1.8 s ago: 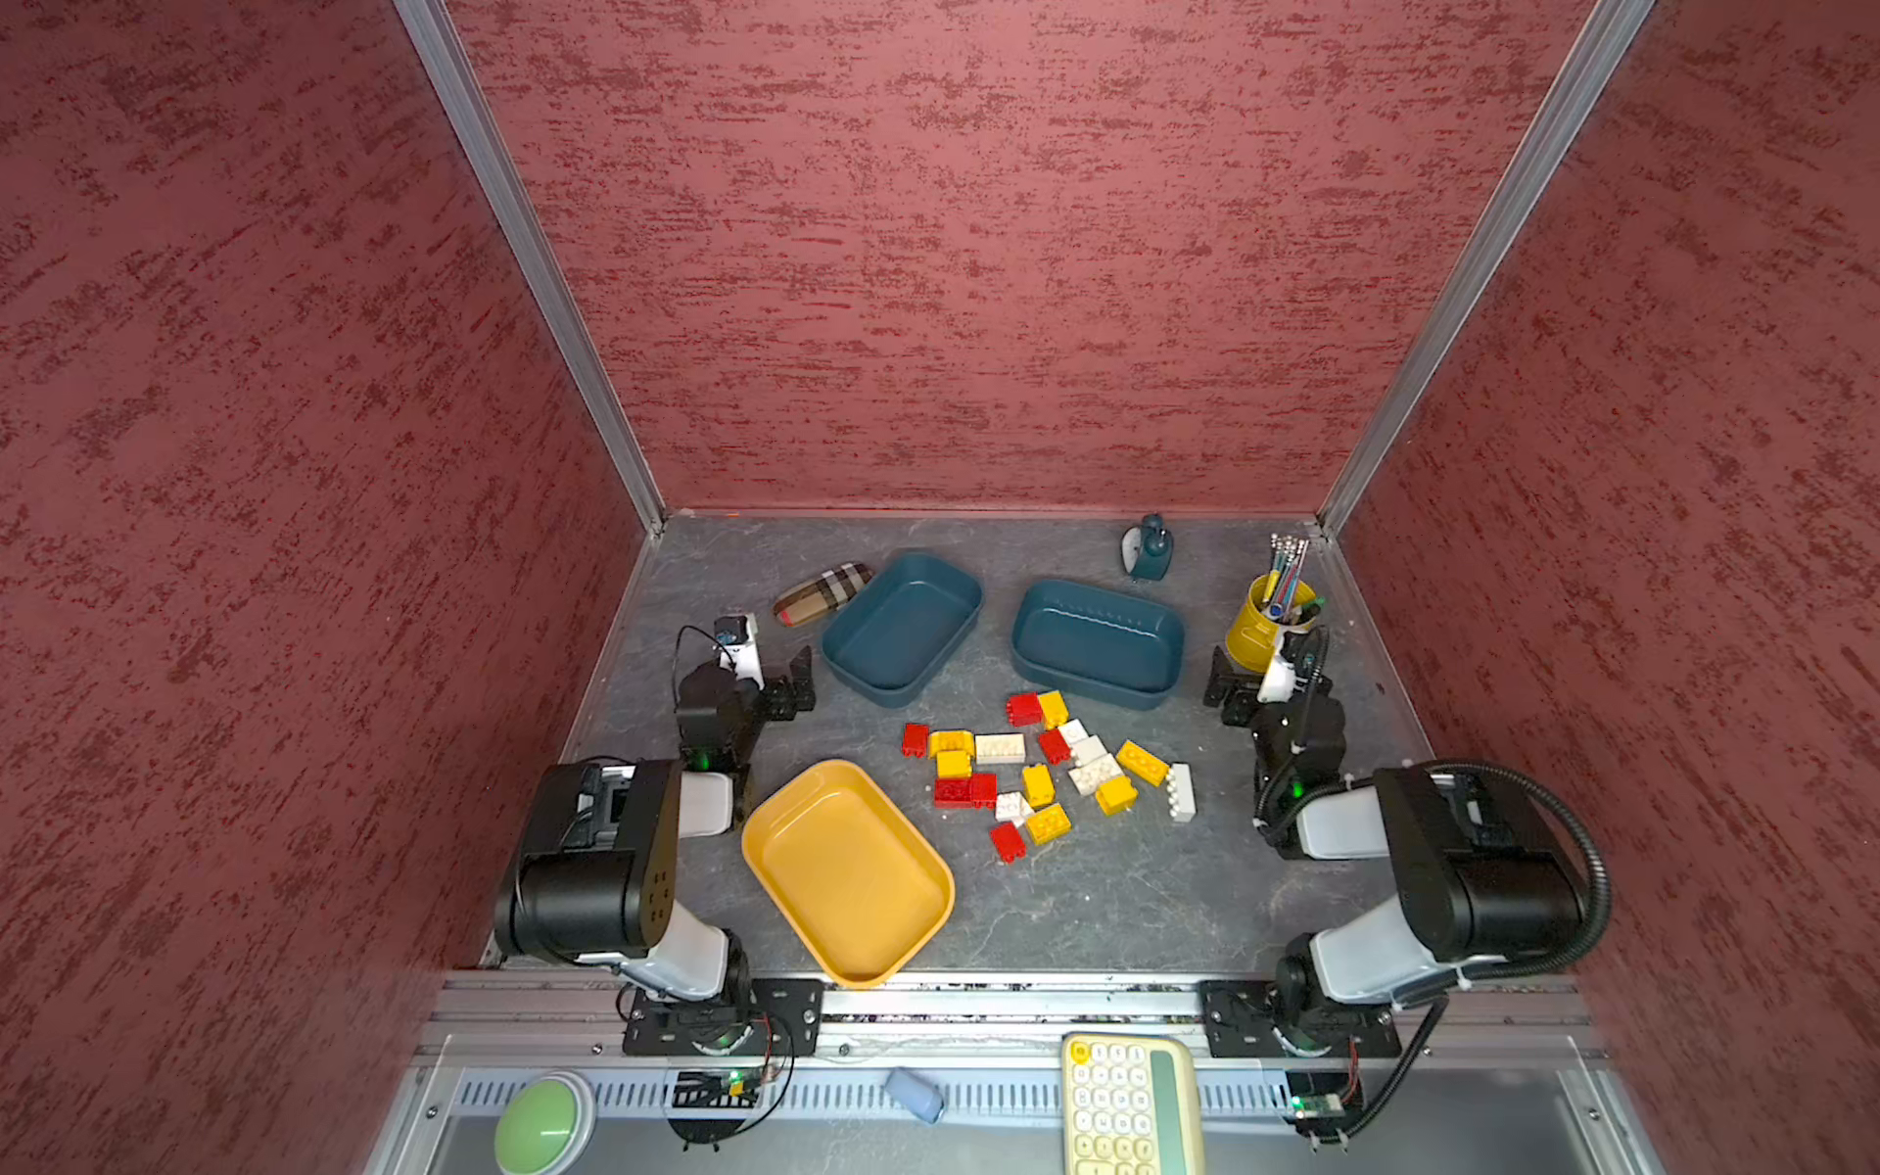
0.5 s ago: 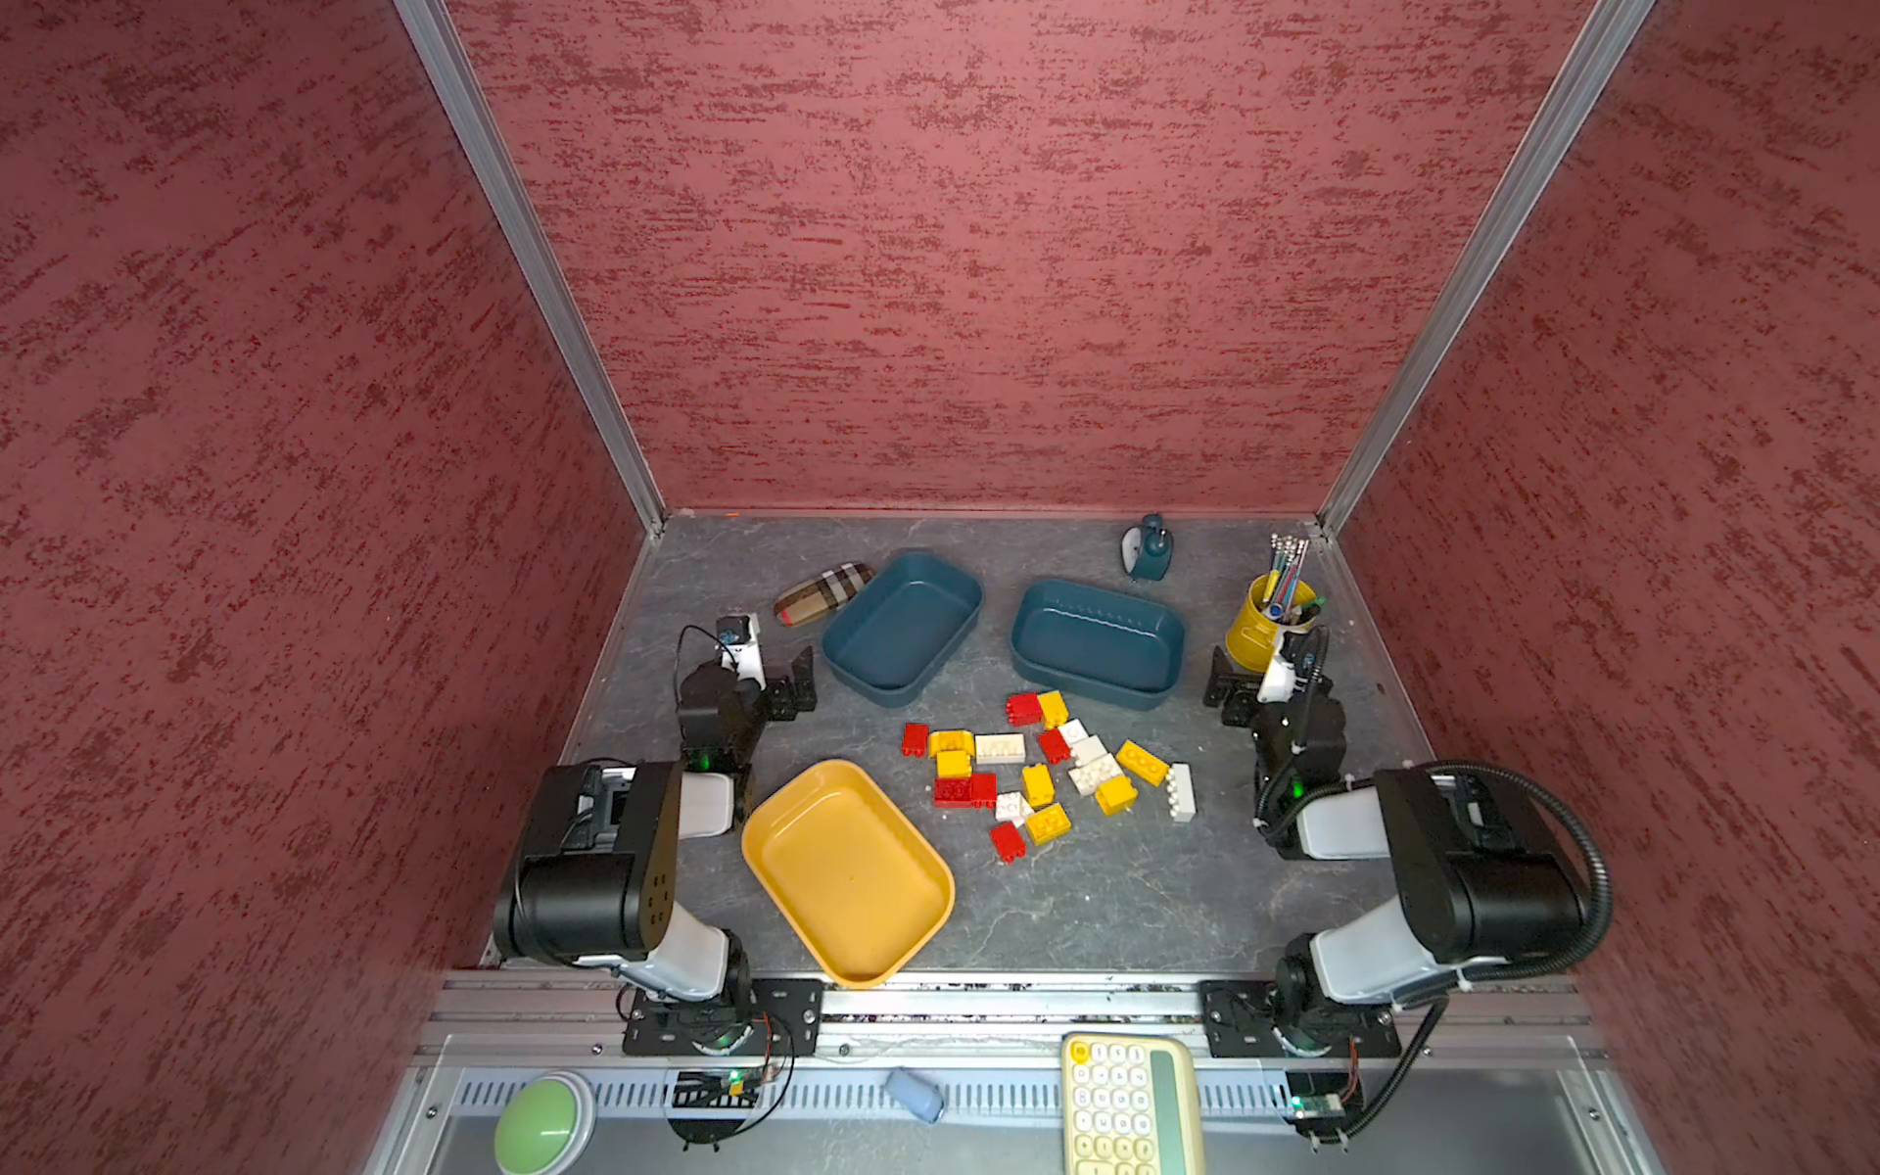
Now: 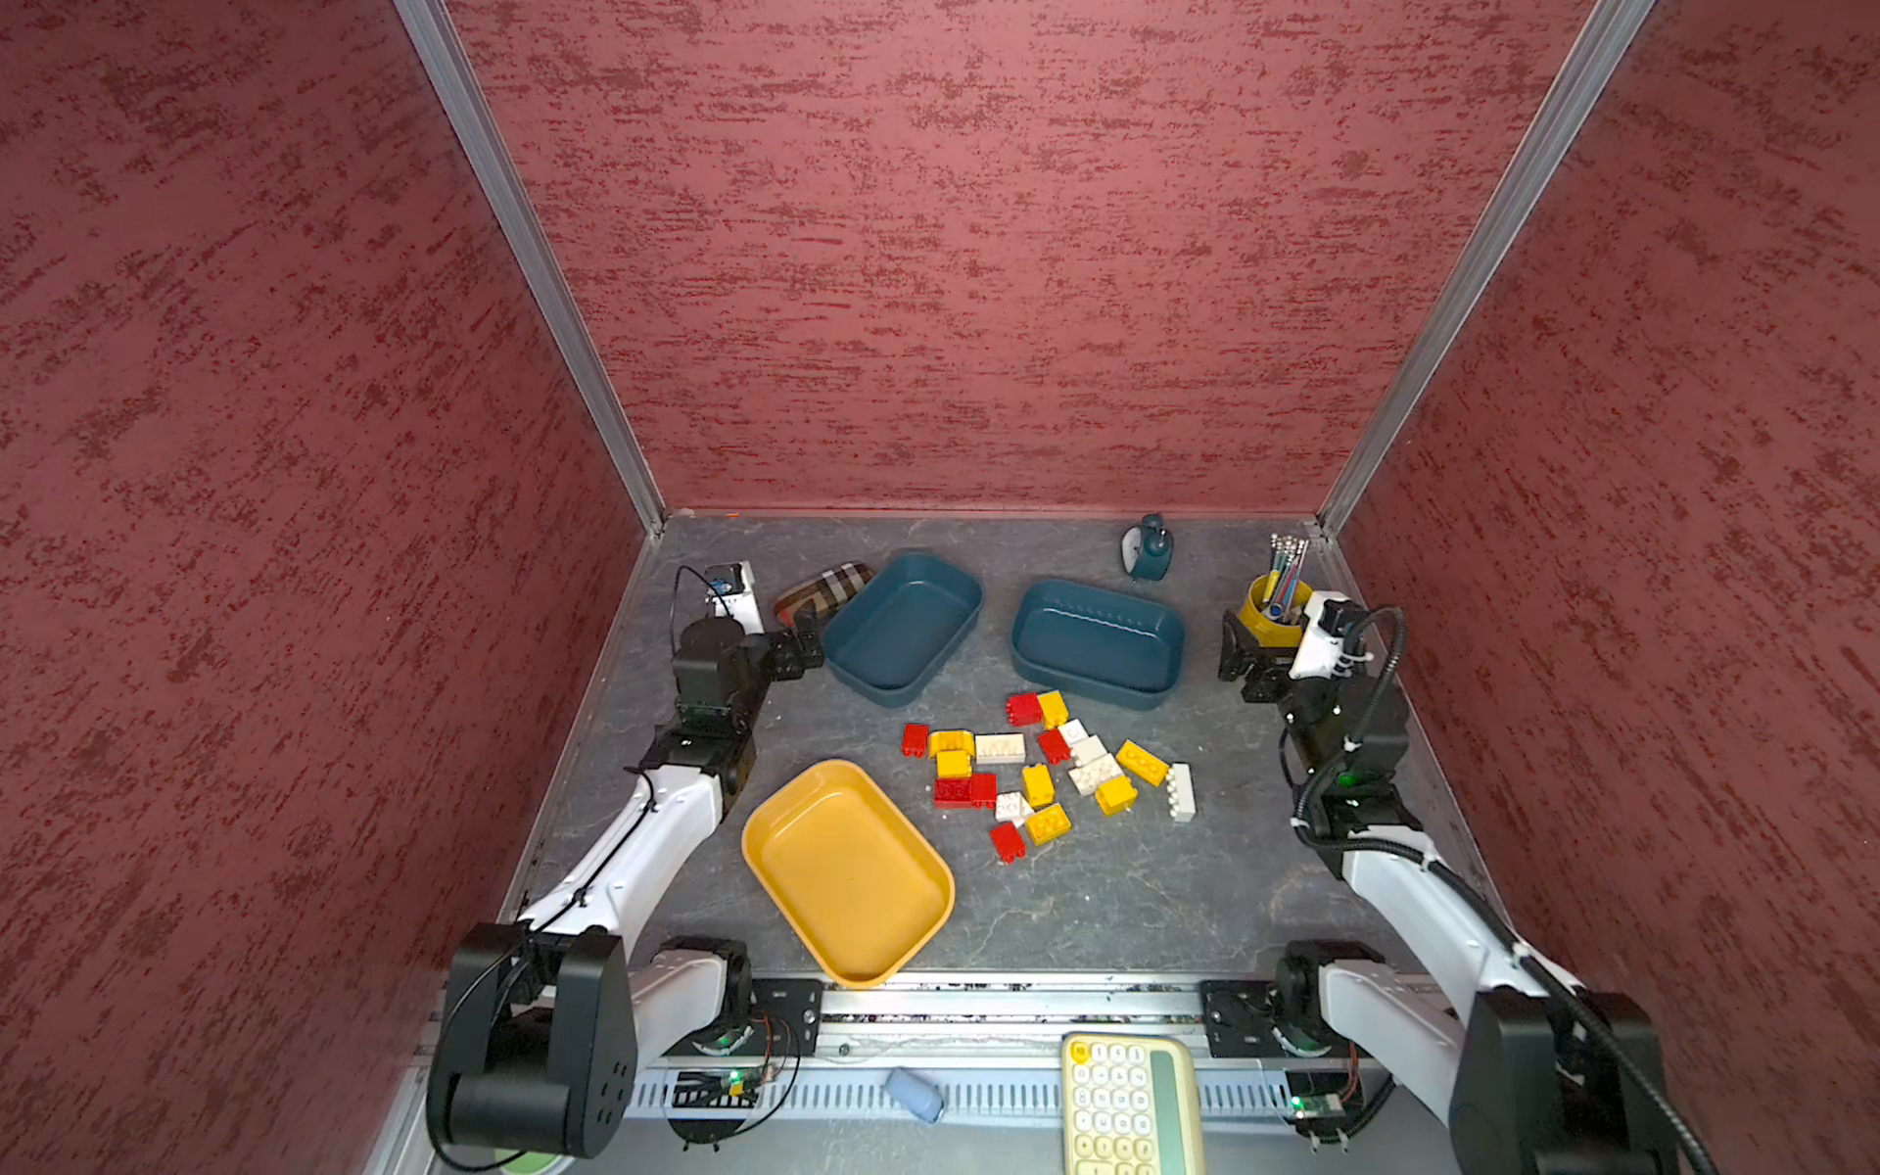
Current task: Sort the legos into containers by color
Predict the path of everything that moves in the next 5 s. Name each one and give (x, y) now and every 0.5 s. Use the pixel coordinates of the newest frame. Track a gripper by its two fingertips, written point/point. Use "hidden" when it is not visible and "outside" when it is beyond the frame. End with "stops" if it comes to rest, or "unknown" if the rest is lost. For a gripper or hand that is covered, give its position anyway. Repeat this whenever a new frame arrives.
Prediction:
red lego brick: (913, 737) (913, 737) hidden hidden hidden hidden hidden (884, 640) hidden hidden hidden
robot's left gripper: (738, 613)/(811, 605) (843, 688)/(907, 686) (888, 735)/(933, 741) (895, 738)/(928, 744) (898, 738)/(920, 742) (887, 645)/(910, 647) (868, 625)/(890, 627) (872, 604)/(918, 610) (952, 697)/(983, 726) (953, 726)/(973, 757) (952, 715)/(971, 745)
robot's right gripper: (1229, 613)/(1302, 615) (1165, 656)/(1222, 651) (1106, 708)/(1160, 695) stops

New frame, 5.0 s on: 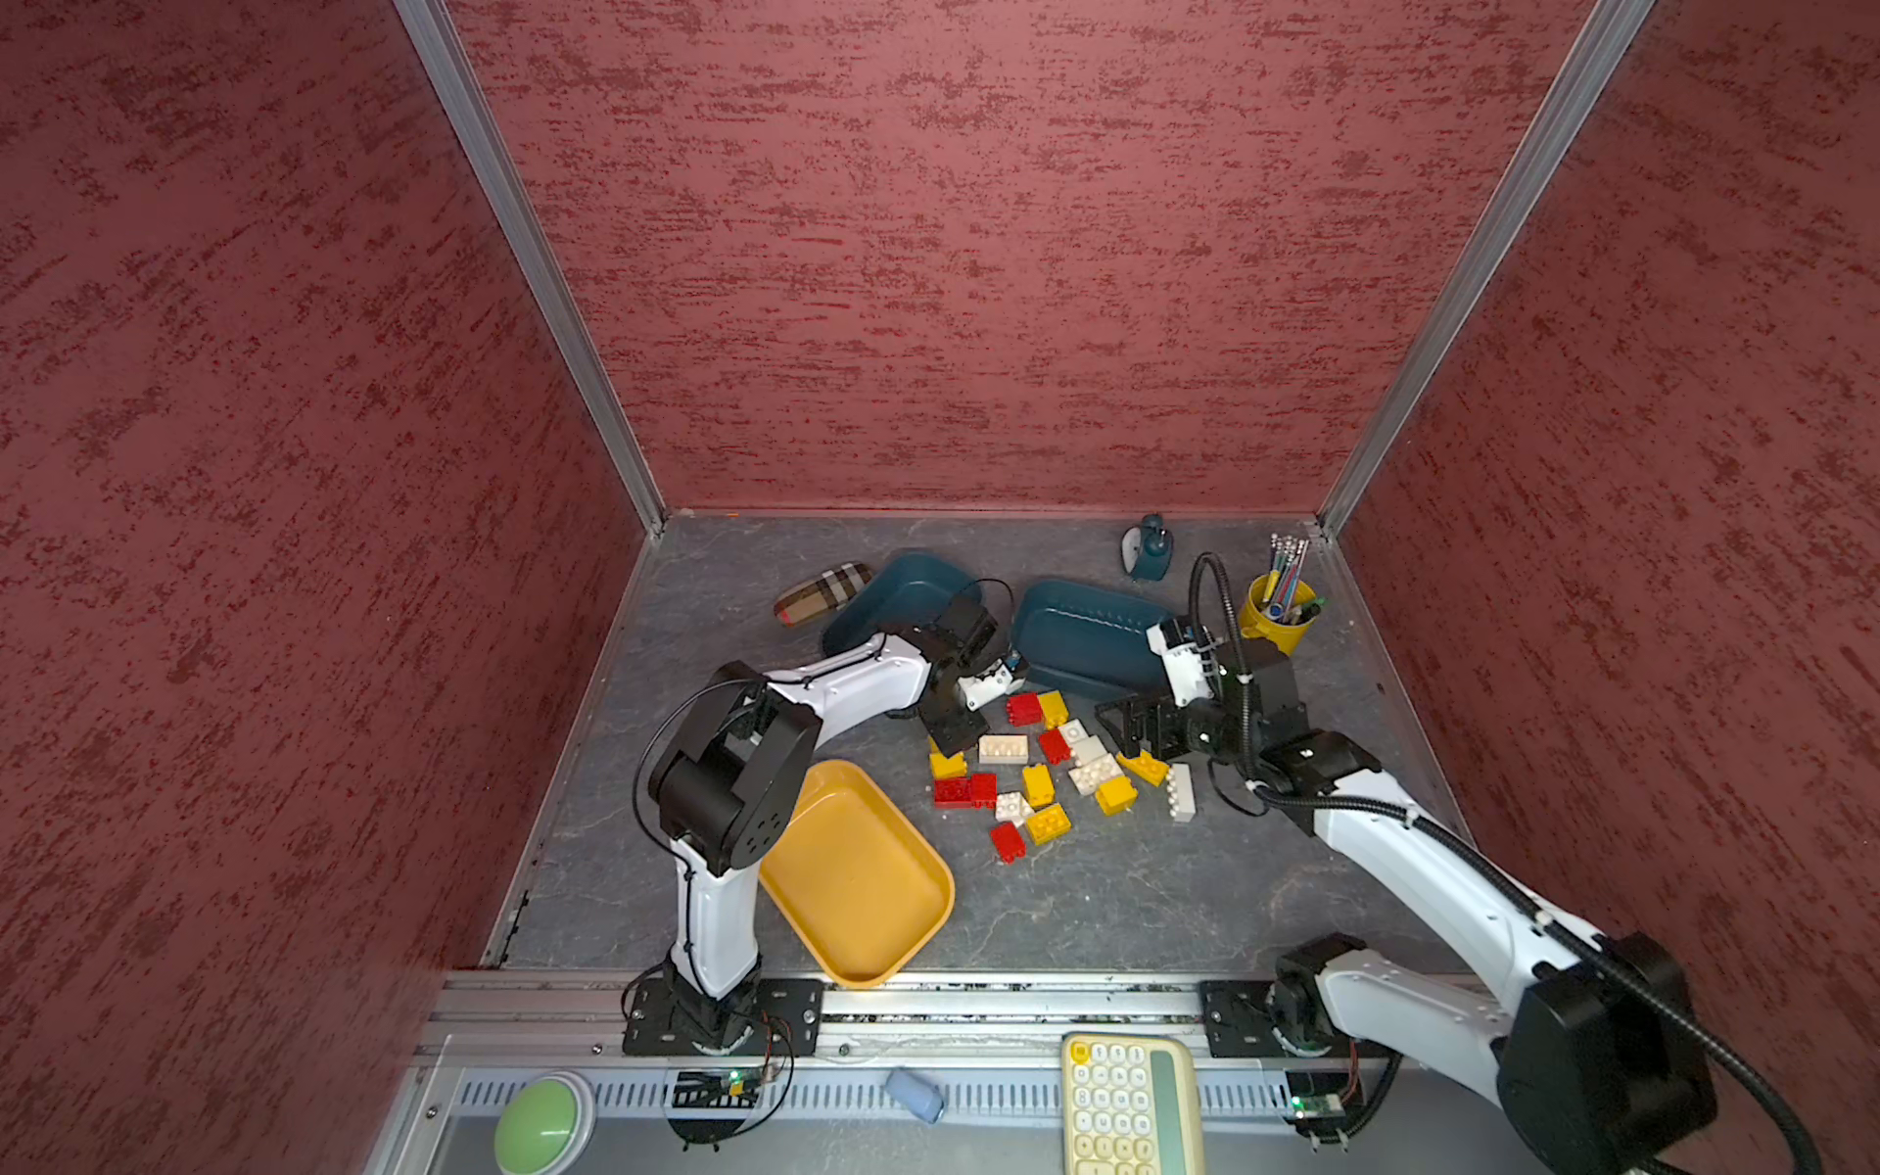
long yellow lego brick: hidden hidden (940, 726) hidden hidden hidden (1063, 637) stops
robot's left gripper: (951, 716)/(970, 746) (945, 723)/(960, 747) (951, 717)/(963, 733) (1002, 637)/(1018, 651) (1052, 617)/(1068, 628) (1043, 605)/(1081, 631) (976, 669)/(1013, 702) (937, 748)/(963, 780) (931, 749)/(953, 775) (919, 746)/(940, 770) (910, 755)/(932, 779)
robot's right gripper: (1095, 712)/(1151, 697) (1094, 715)/(1149, 699) (1094, 715)/(1149, 699) (1115, 697)/(1172, 687) (1132, 667)/(1190, 660) (1133, 669)/(1192, 662) (1119, 682)/(1169, 668) (1114, 699)/(1161, 684) stops

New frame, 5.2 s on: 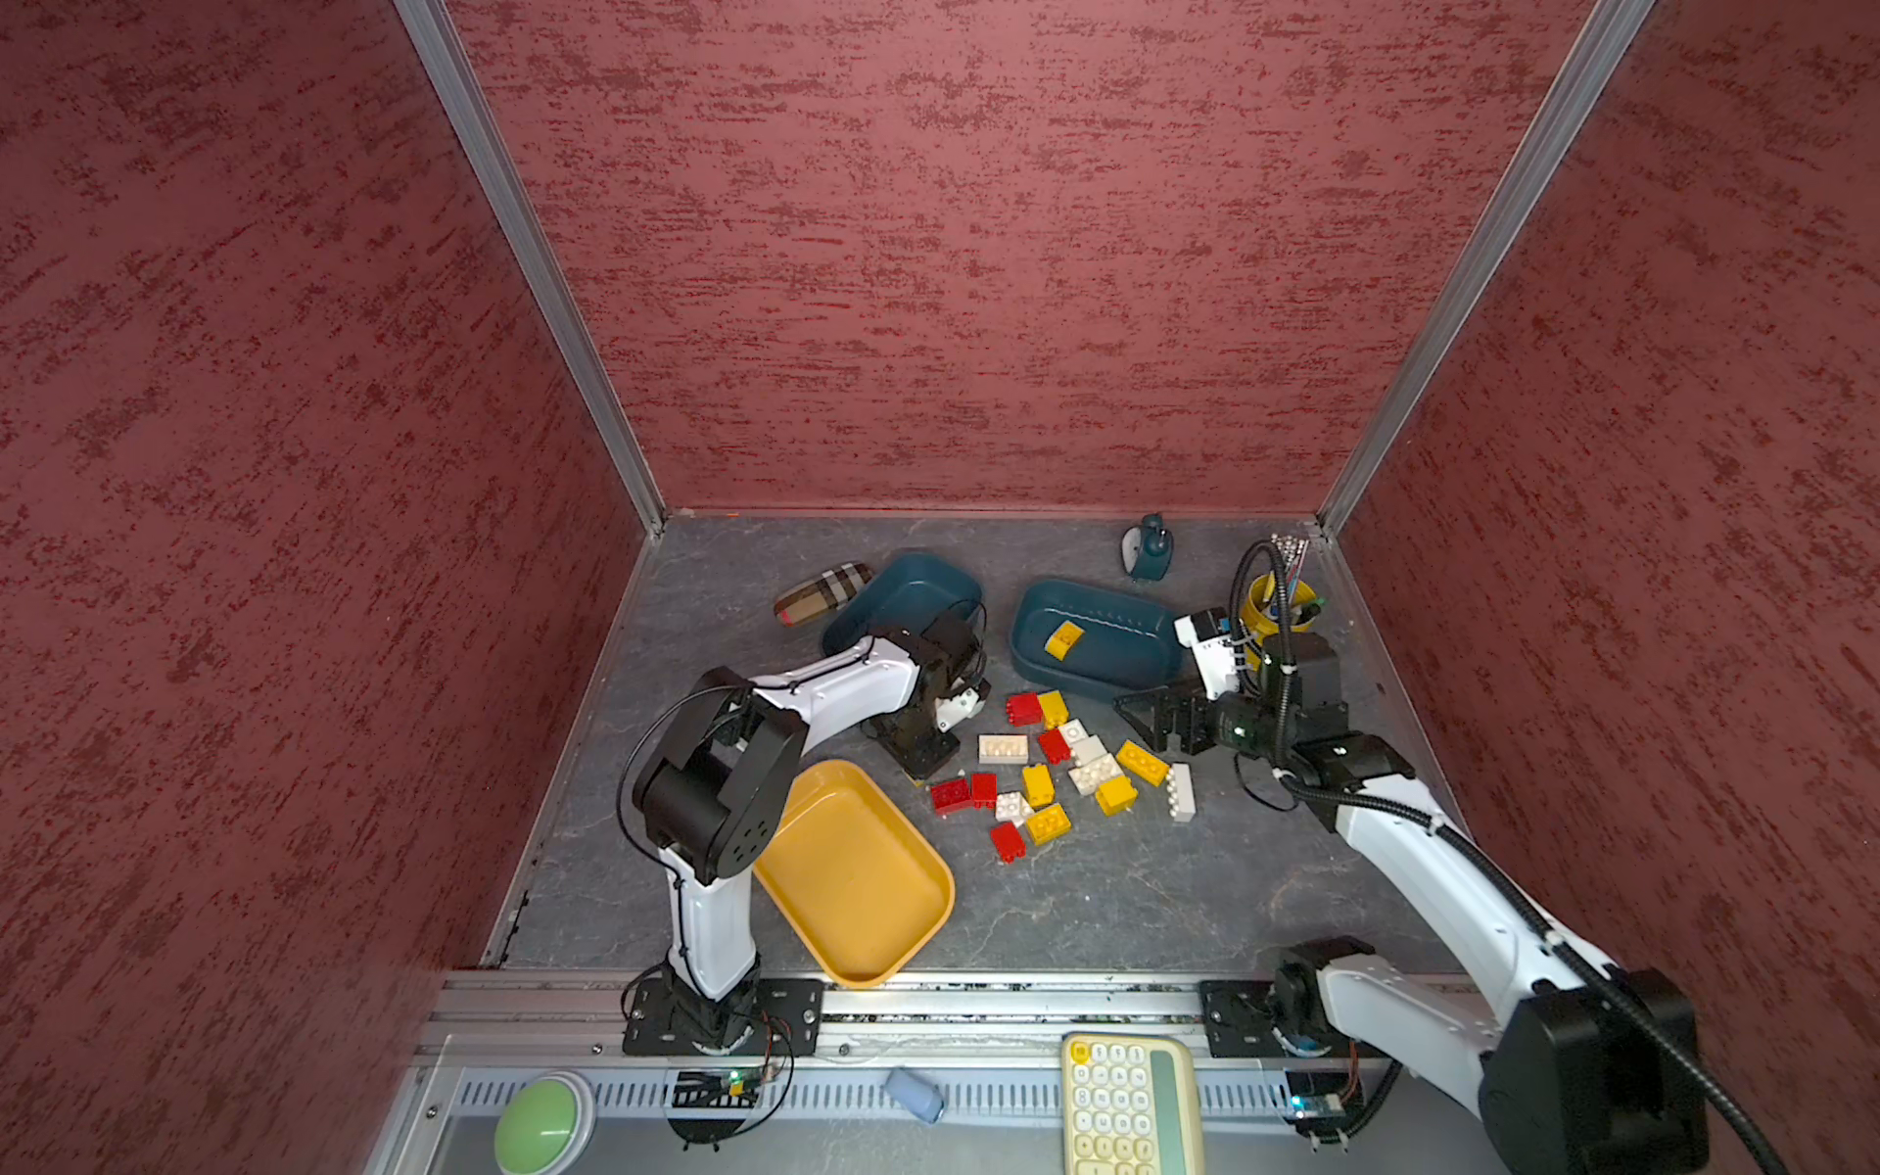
short yellow lego brick: hidden (967, 728) hidden hidden (1075, 658) stops
red lego brick: (952, 793) (952, 793) (952, 793) (952, 793) (952, 793) (952, 793) hidden hidden hidden hidden (869, 658)
robot's left gripper: (911, 759)/(926, 775) (958, 719)/(974, 734) (1026, 644)/(1043, 656) (1033, 612)/(1053, 623) (1014, 632)/(1051, 653) (959, 733)/(994, 768) (942, 775)/(970, 813) (944, 787)/(956, 805) (952, 709)/(967, 724) (904, 624)/(923, 631) (862, 647)/(881, 653)
robot's right gripper: (1114, 704)/(1161, 689) (1116, 699)/(1164, 686) (1127, 671)/(1177, 663) (1132, 668)/(1184, 661) (1131, 669)/(1183, 662) (1123, 685)/(1168, 672) (1125, 700)/(1168, 686) (1126, 703)/(1169, 690) (1123, 695)/(1164, 683) (1107, 684)/(1144, 673) (1095, 688)/(1132, 677)

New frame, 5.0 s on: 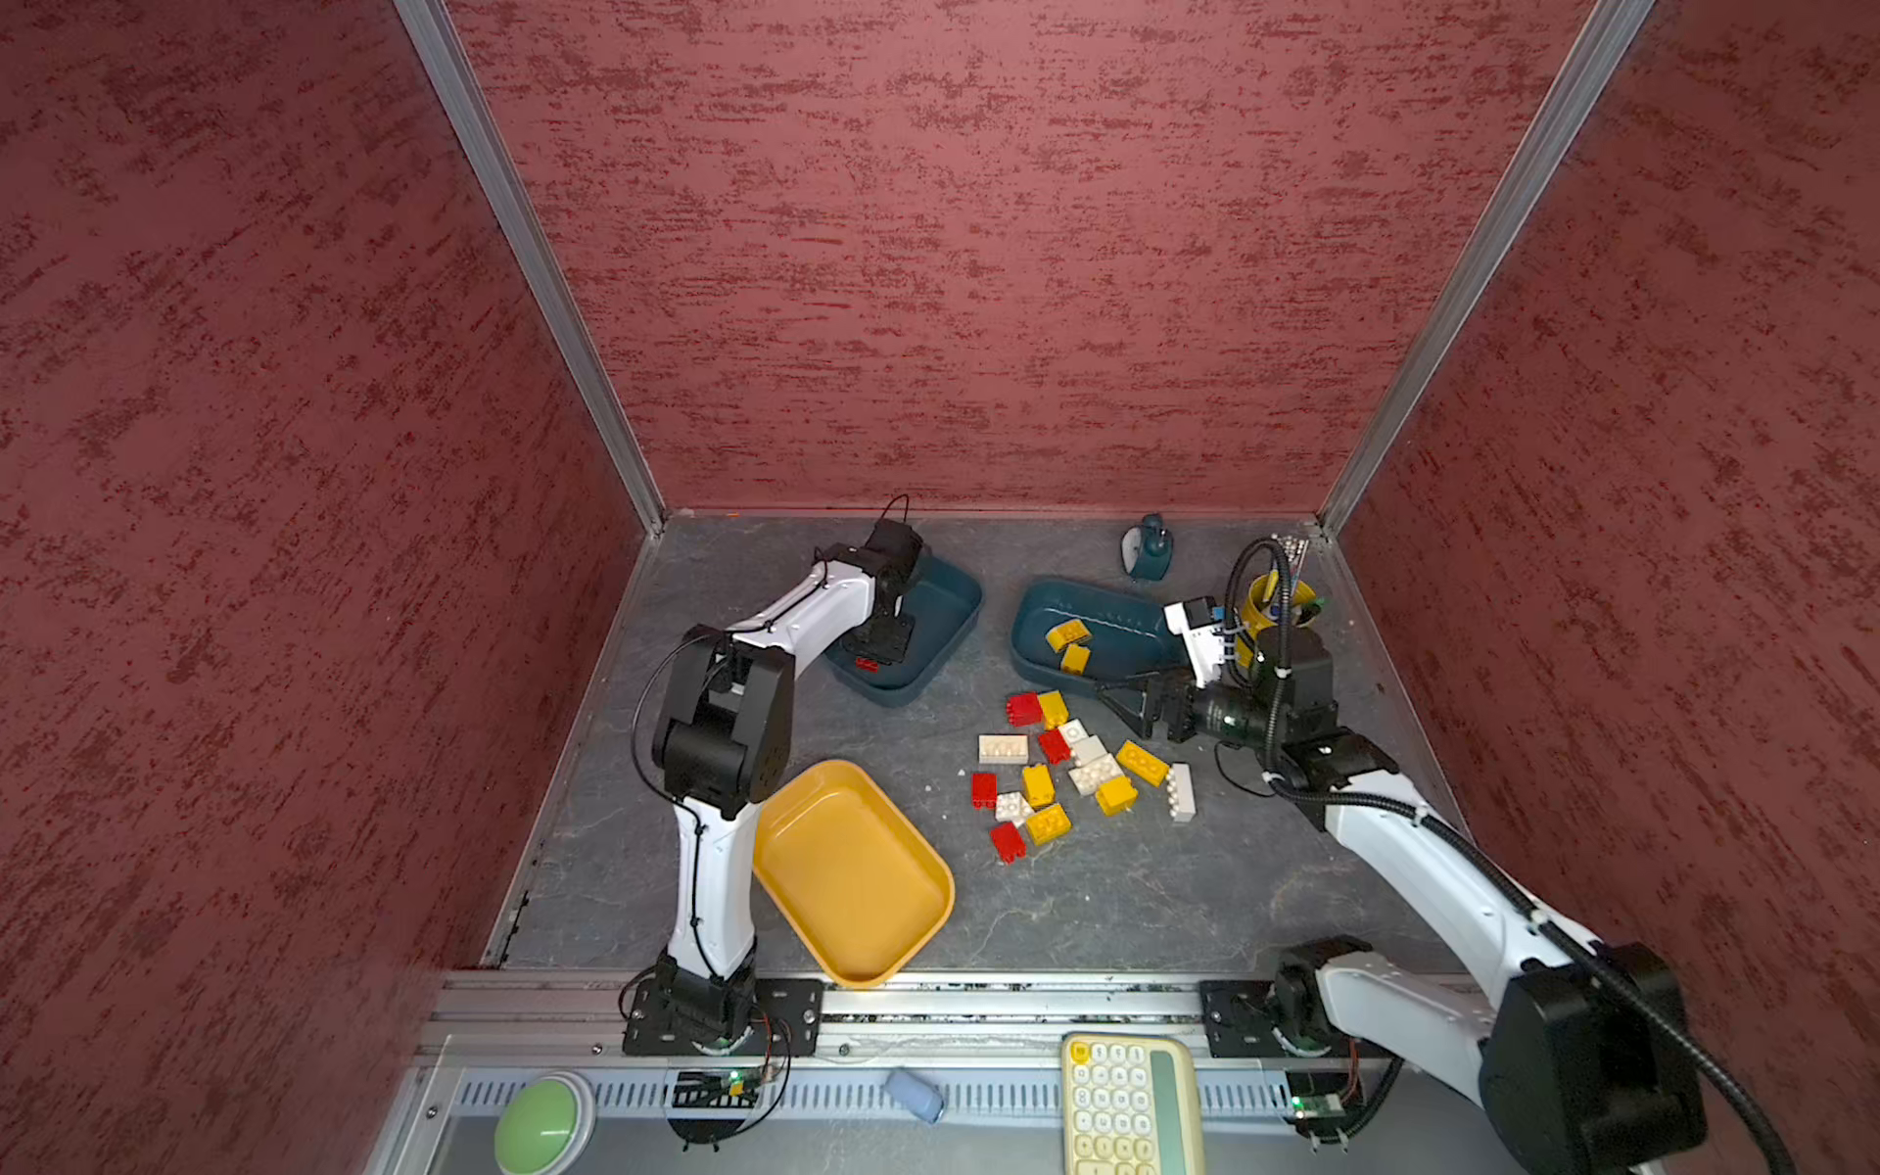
long white lego brick: (1002, 749) (1002, 749) (1002, 749) (1002, 749) (1002, 749) (1002, 749) (985, 738) (867, 797) (796, 855) stops
robot's left gripper: (862, 647)/(881, 653) (860, 639)/(897, 650) (936, 675)/(984, 703) (982, 715)/(1007, 758) (994, 729)/(1008, 763) (996, 737)/(1004, 756) (984, 718)/(997, 736) (868, 790)/(893, 792) (785, 853)/(812, 845) (766, 845)/(813, 831) (886, 769)/(940, 764)

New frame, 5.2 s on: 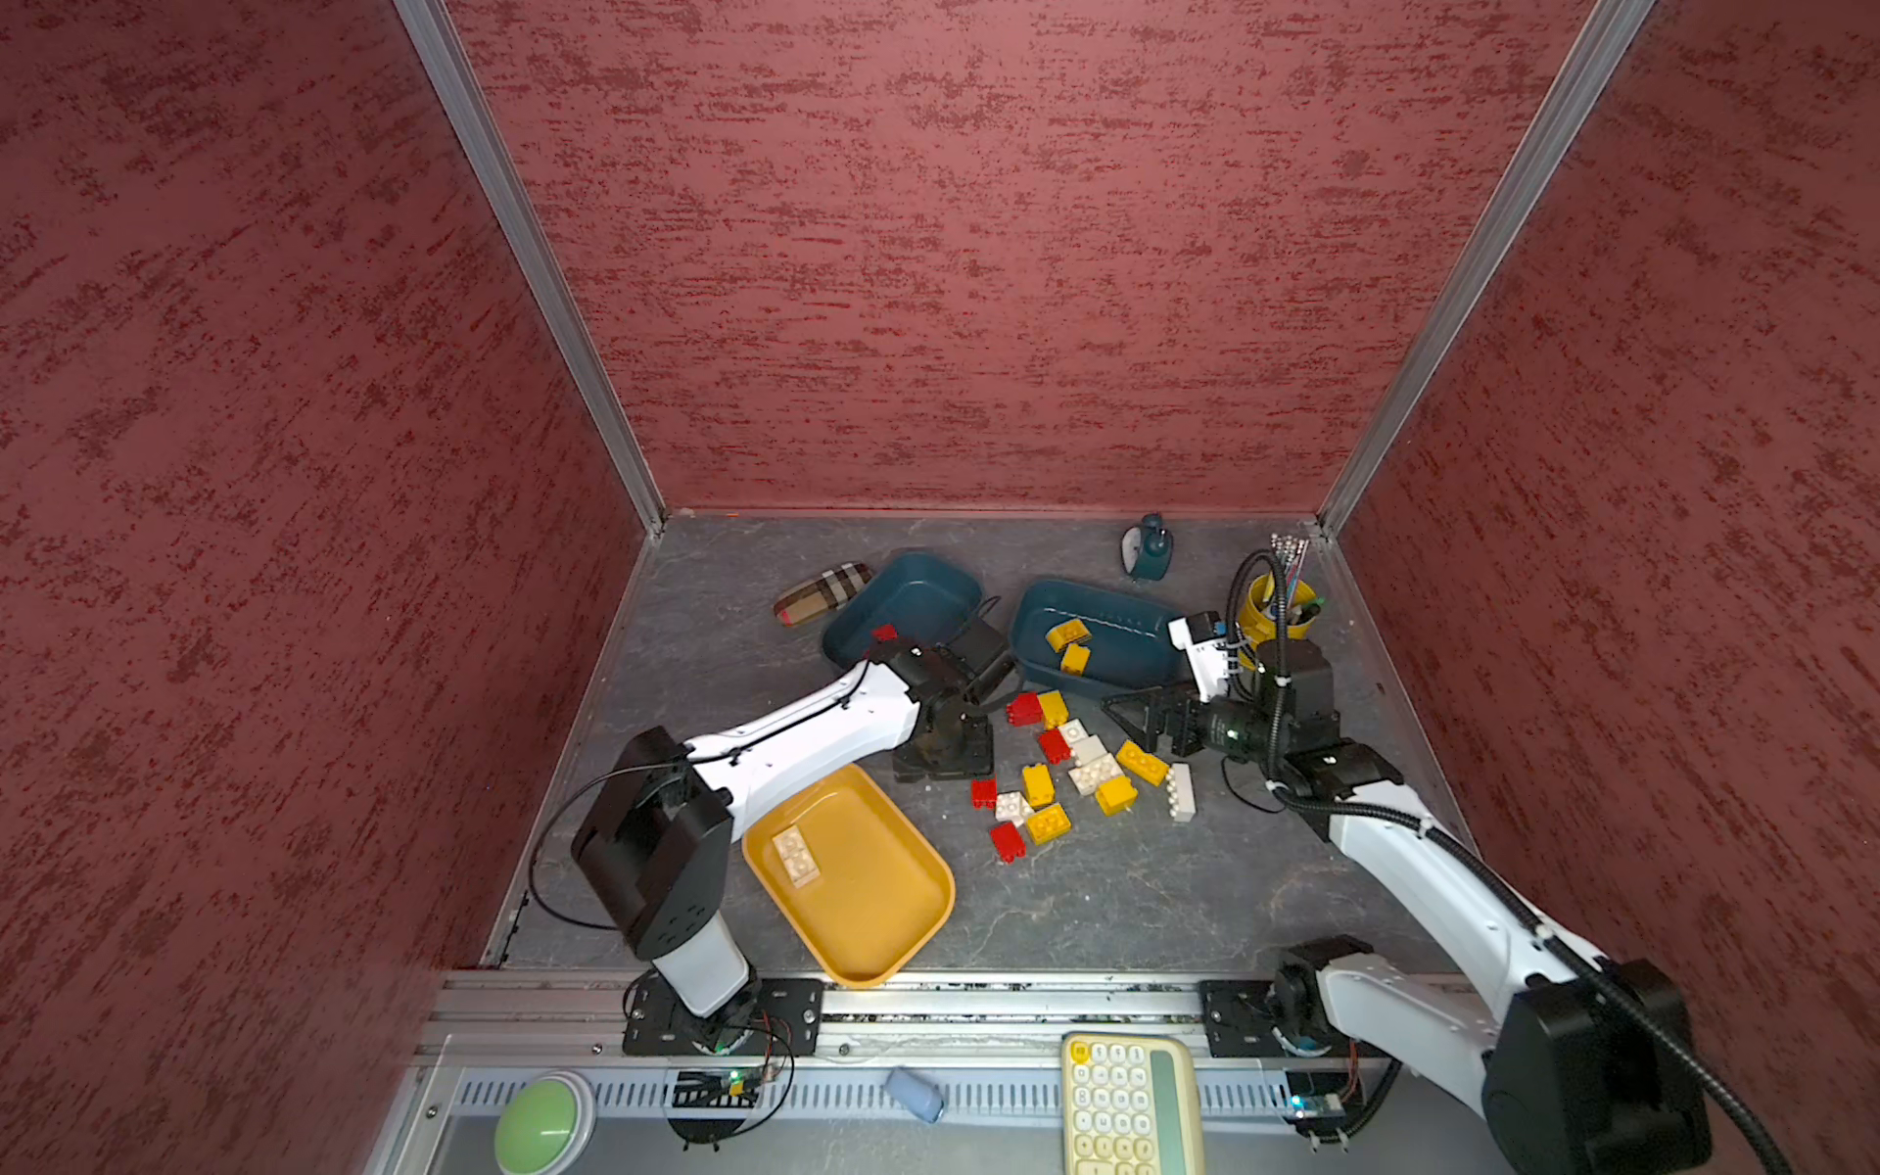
red lego brick: (984, 790) (984, 790) (979, 792) hidden hidden (908, 620) hidden hidden (908, 620) stops
robot's left gripper: (925, 772)/(977, 769) (963, 779)/(1004, 780) (965, 797)/(991, 799) (953, 743)/(977, 745) (904, 605)/(926, 605) (888, 611)/(924, 611) (939, 617)/(989, 628) (1000, 668)/(1035, 698) (1014, 692)/(1037, 727) (1017, 707)/(1027, 724) (949, 583)/(967, 595)

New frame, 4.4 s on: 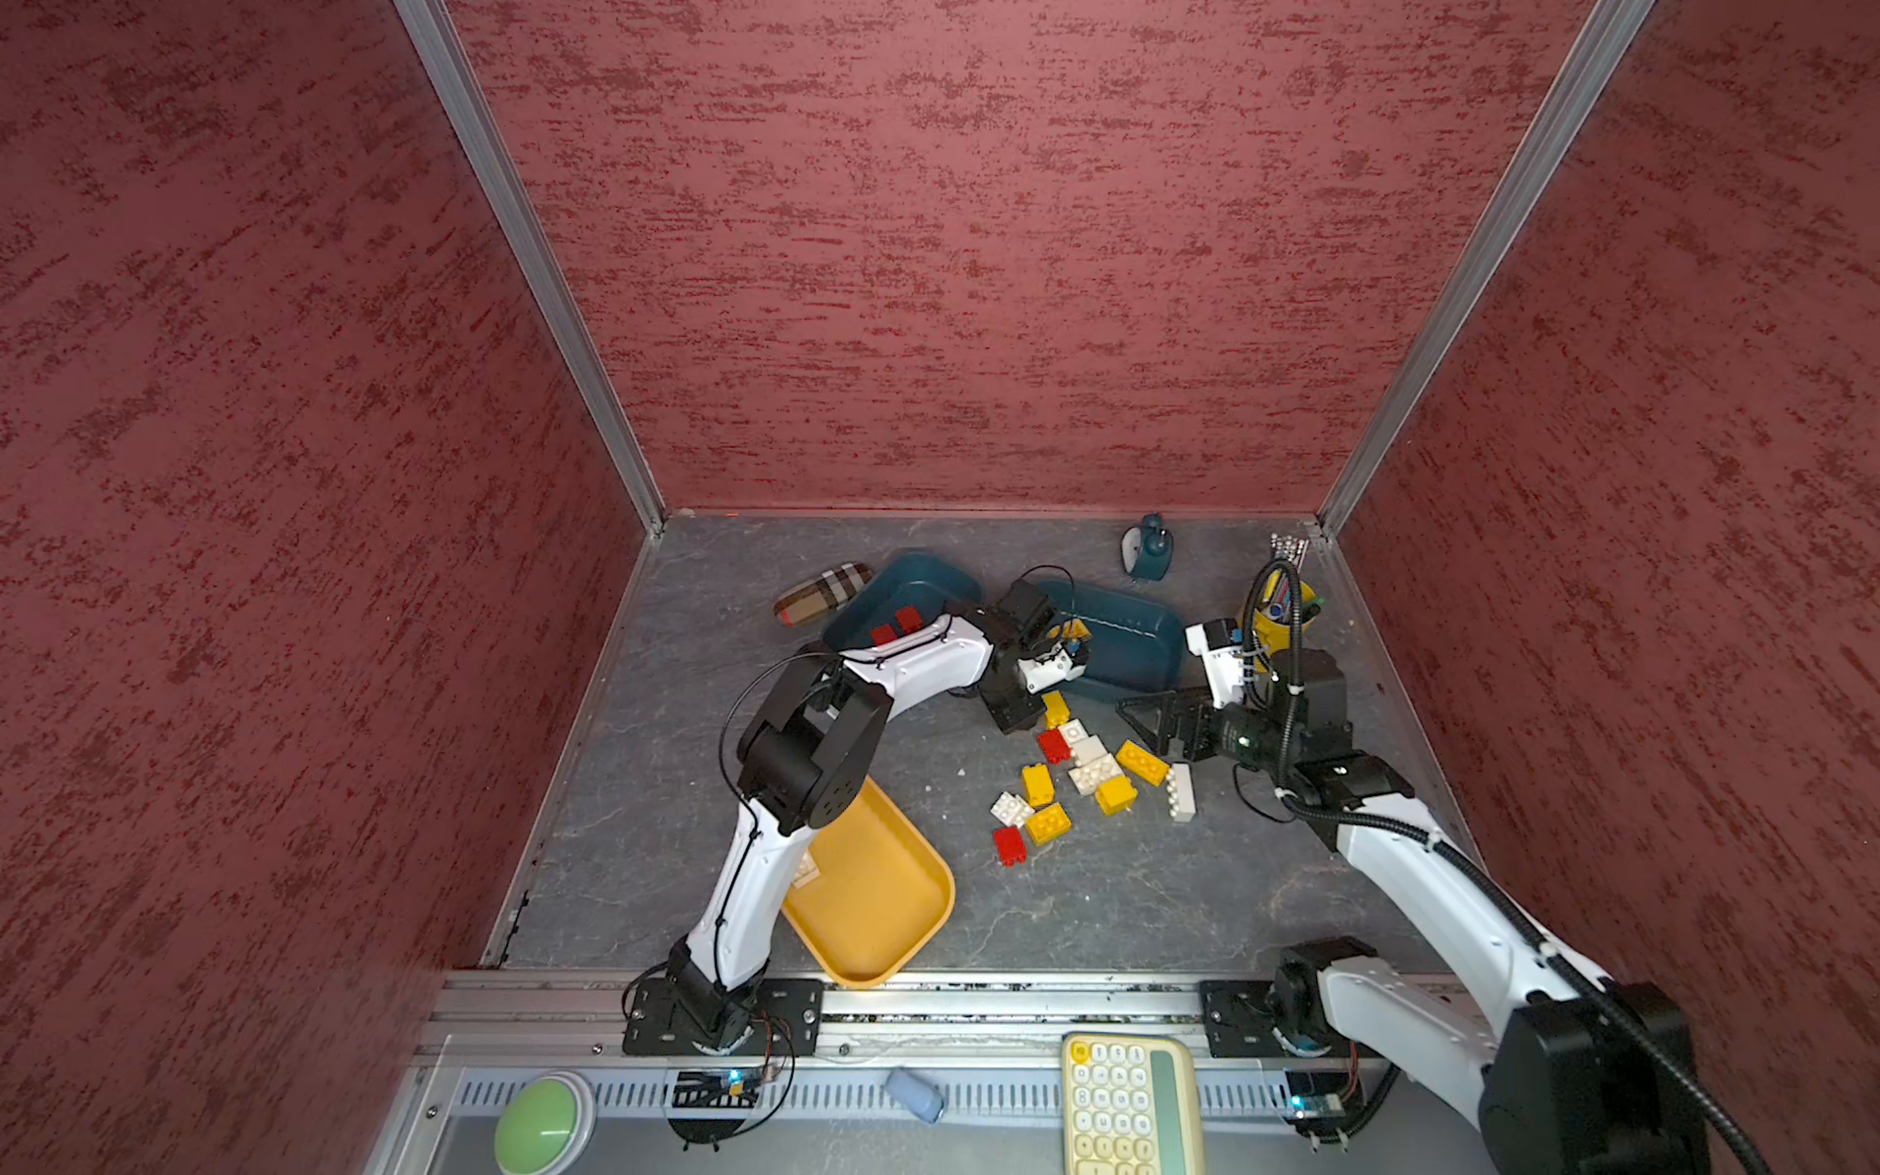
small white lego brick: (1007, 808) (1007, 808) (1007, 808) (1007, 808) (1007, 808) (1007, 808) (1007, 808) hidden (1002, 805) (932, 811) (847, 832)
robot's left gripper: (1019, 707)/(1029, 725) (973, 610)/(989, 624) (920, 575)/(938, 582) (903, 576)/(939, 590) (940, 584)/(988, 597) (981, 731)/(1031, 747) (984, 789)/(1026, 805) (996, 802)/(1026, 815) (995, 807)/(1014, 817) (934, 776)/(957, 781) (827, 834)/(852, 829)

